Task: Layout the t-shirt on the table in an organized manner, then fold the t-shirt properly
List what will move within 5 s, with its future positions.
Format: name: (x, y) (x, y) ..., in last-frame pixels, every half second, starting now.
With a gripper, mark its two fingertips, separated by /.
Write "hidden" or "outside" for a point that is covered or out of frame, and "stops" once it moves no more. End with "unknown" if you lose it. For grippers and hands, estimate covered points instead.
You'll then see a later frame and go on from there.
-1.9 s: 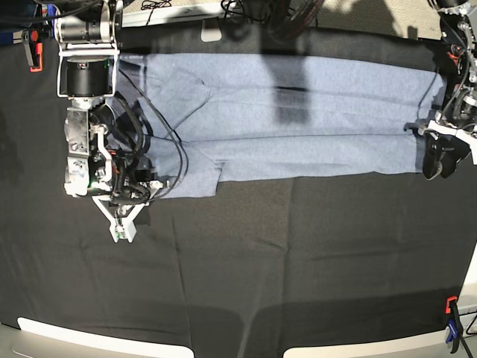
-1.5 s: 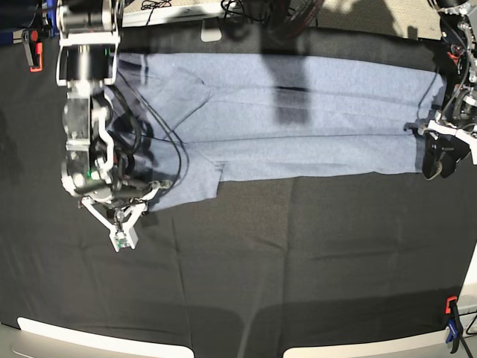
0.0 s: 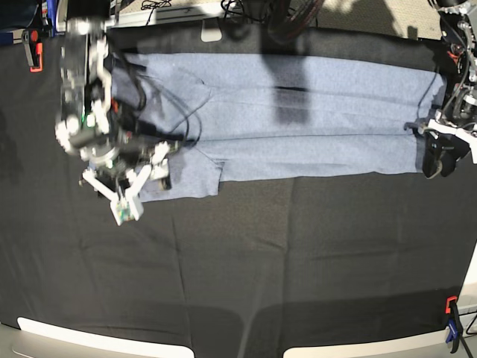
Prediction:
robot's right gripper: (166, 189)/(139, 197) (143, 205)/(120, 206) (150, 200)/(133, 200) (152, 196)/(151, 196) (160, 183)/(159, 183) (170, 131)/(169, 132) (207, 105)/(201, 110) (199, 137)/(181, 150) (175, 175)/(157, 181) (230, 156)/(214, 162) (286, 146)/(272, 157)

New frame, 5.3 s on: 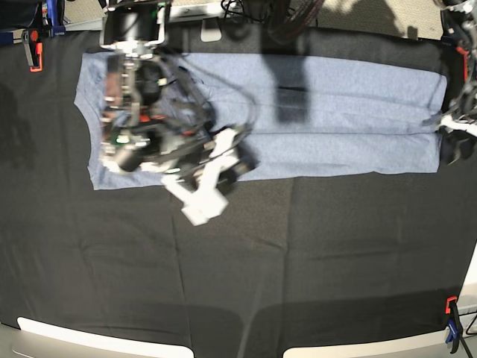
blue t-shirt: (253, 119) (253, 119) (253, 119) (253, 119) (253, 119) (253, 119) (254, 119) (260, 120) (249, 120) (224, 120) (217, 120)
robot's left gripper: (457, 160)/(443, 163) (459, 127)/(446, 130) (446, 135)/(436, 140) (429, 133)/(422, 137) (425, 137)/(425, 137) (429, 135)/(428, 136) (421, 137)/(420, 138) (443, 144)/(442, 144) (410, 131)/(410, 131) (301, 135)/(300, 135) (245, 160)/(244, 159)
robot's right gripper: (257, 165)/(242, 175) (199, 181)/(183, 188) (196, 181)/(181, 188) (196, 181)/(181, 188) (196, 181)/(181, 188) (168, 207)/(150, 214) (162, 194)/(144, 201) (160, 188)/(141, 197) (137, 183)/(117, 190) (91, 145)/(72, 149) (87, 146)/(69, 151)

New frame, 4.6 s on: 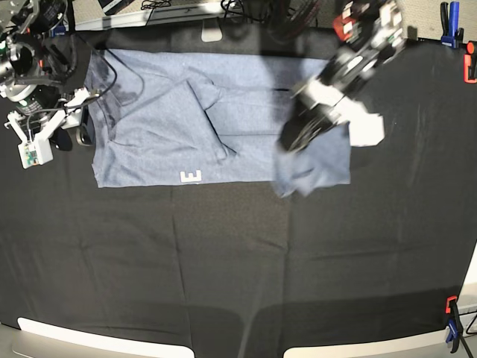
blue t-shirt: (219, 120) (216, 120) (212, 120) (209, 119) (209, 119) (209, 119) (211, 119) (211, 118) (229, 120) (250, 125) (267, 132)
robot's left gripper: (282, 144)/(281, 143) (245, 154)/(243, 153) (217, 151)/(200, 144) (248, 176)/(229, 168) (372, 181)/(354, 178) (377, 182)/(359, 179) (377, 182)/(359, 179) (378, 177)/(359, 173) (377, 152)/(359, 148) (370, 140)/(353, 135) (368, 138)/(350, 133)
robot's right gripper: (89, 145)/(70, 149) (87, 146)/(68, 151) (85, 151)/(66, 156) (84, 147)/(66, 151) (64, 128)/(48, 129) (79, 129)/(66, 127) (118, 130)/(103, 131) (132, 132)/(131, 132) (131, 160)/(130, 161) (257, 168)/(256, 169) (314, 168)/(312, 170)

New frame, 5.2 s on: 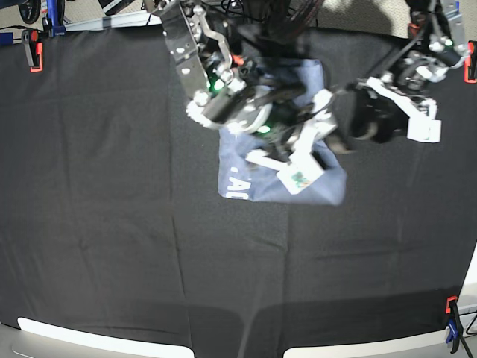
blue t-shirt: (276, 134) (274, 133) (276, 131) (279, 129) (281, 127) (281, 127) (281, 127) (281, 127) (280, 127) (281, 130) (288, 137)
robot's left gripper: (373, 138)/(356, 134) (418, 143)/(402, 142) (417, 142)/(401, 141) (417, 142)/(401, 141) (417, 142)/(401, 141) (417, 142)/(401, 141) (376, 123)/(376, 123) (330, 76)/(330, 76) (315, 57)/(315, 57) (301, 63)/(301, 63) (330, 119)/(330, 119)
robot's right gripper: (351, 157)/(331, 171) (313, 189)/(292, 203) (260, 190)/(238, 197) (253, 173)/(253, 173) (352, 110)/(352, 111) (392, 77)/(383, 96) (297, 210)/(296, 210) (261, 225)/(260, 226) (255, 216)/(255, 216) (248, 183)/(248, 183) (235, 172)/(234, 172)

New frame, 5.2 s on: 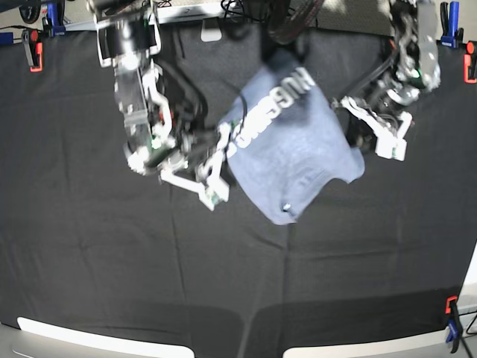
robot's left gripper: (353, 139)/(353, 139) (371, 154)/(371, 154) (346, 105)/(346, 105) (335, 127)/(335, 127) (346, 161)/(346, 161) (367, 162)/(367, 162) (361, 190)/(361, 190) (382, 187)/(382, 187) (413, 88)/(413, 88) (393, 0)/(393, 0) outside
robot's right gripper: (235, 159)/(235, 159) (189, 172)/(189, 172) (202, 170)/(202, 170) (217, 131)/(217, 131) (232, 100)/(232, 101) (174, 131)/(174, 131) (171, 133)/(170, 133) (138, 147)/(138, 147) (103, 72)/(103, 72) (112, 5)/(112, 5) outside

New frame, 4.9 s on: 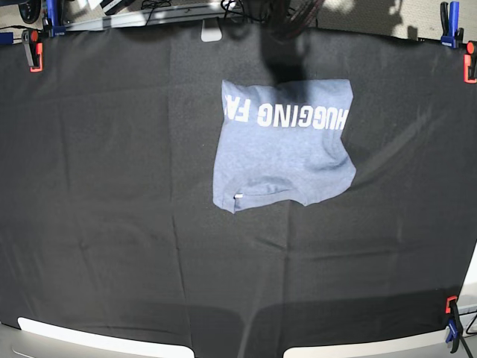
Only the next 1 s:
robot's left gripper: outside outside (345, 11)/(338, 12)
robot's right gripper: outside outside (165, 4)/(163, 4)

